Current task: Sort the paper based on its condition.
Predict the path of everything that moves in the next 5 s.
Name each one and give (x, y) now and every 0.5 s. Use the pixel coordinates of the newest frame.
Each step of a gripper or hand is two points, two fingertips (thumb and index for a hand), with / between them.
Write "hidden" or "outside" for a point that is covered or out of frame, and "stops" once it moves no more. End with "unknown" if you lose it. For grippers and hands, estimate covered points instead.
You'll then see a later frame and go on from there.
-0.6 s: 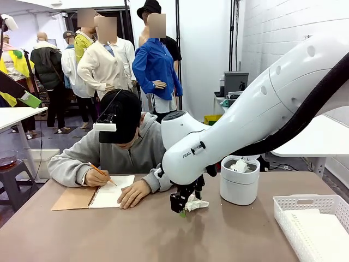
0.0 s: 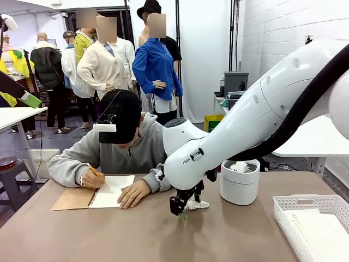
crumpled white paper: (196, 204) (197, 202) (197, 200) (202, 180) (209, 156) (220, 153) (231, 151) (239, 160) (243, 161) (243, 163) (243, 165)
robot's right gripper: (197, 204)/(181, 219) (193, 205)/(183, 216) (191, 204)/(188, 207) (196, 179)/(195, 179) (202, 156)/(201, 156) (212, 150)/(211, 151) (224, 152)/(223, 153) (231, 161)/(230, 161) (237, 159)/(235, 161) (242, 154)/(229, 161) (244, 147)/(225, 157)

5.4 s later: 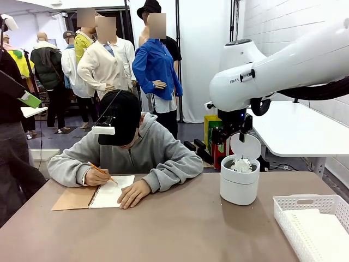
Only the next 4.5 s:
bystander's hand: outside outside outside outside outside outside (7, 173)/(2, 181) (7, 155)/(5, 162) (8, 151)/(7, 158) (8, 151)/(7, 158)
robot's right gripper: (241, 142)/(221, 151) (239, 138)/(219, 147) (237, 139)/(217, 148) (215, 132)/(194, 139) (192, 106)/(168, 107) (184, 87)/(161, 89) (183, 90)/(160, 93) stops

